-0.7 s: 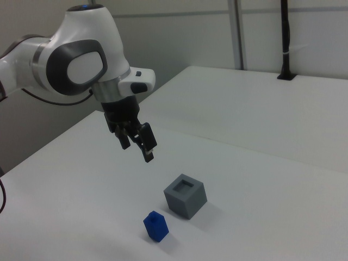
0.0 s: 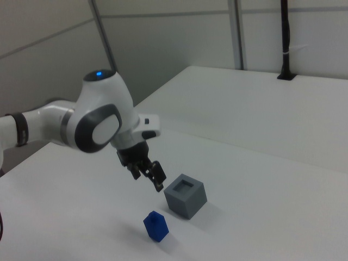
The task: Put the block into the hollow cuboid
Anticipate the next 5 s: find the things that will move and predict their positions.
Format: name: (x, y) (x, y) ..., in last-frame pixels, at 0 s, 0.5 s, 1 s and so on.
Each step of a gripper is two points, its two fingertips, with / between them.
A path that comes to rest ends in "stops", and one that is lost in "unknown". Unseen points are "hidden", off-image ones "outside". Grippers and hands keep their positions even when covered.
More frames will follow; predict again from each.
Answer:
blue block: (156, 227) (156, 227) (156, 227) (156, 227) (161, 205) (165, 184) (170, 176) (175, 179) (180, 181) stops
gripper: (160, 189)/(140, 178) (153, 221)/(133, 209) (158, 234)/(137, 222) (162, 228)/(144, 218) (160, 224)/(149, 217) (162, 185)/(151, 180) (186, 168)/(175, 162) (187, 174)/(176, 168) (183, 176)/(173, 171) (184, 176)/(174, 171) (186, 176)/(176, 171)

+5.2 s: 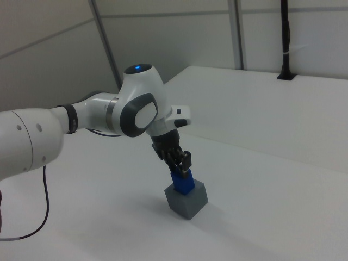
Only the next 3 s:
gripper: (186, 176)/(175, 171) (185, 179)/(174, 174) (187, 171)/(167, 162) (165, 158)/(145, 148) (153, 153)/(132, 144) (152, 153)/(131, 144) (152, 156)/(131, 147)

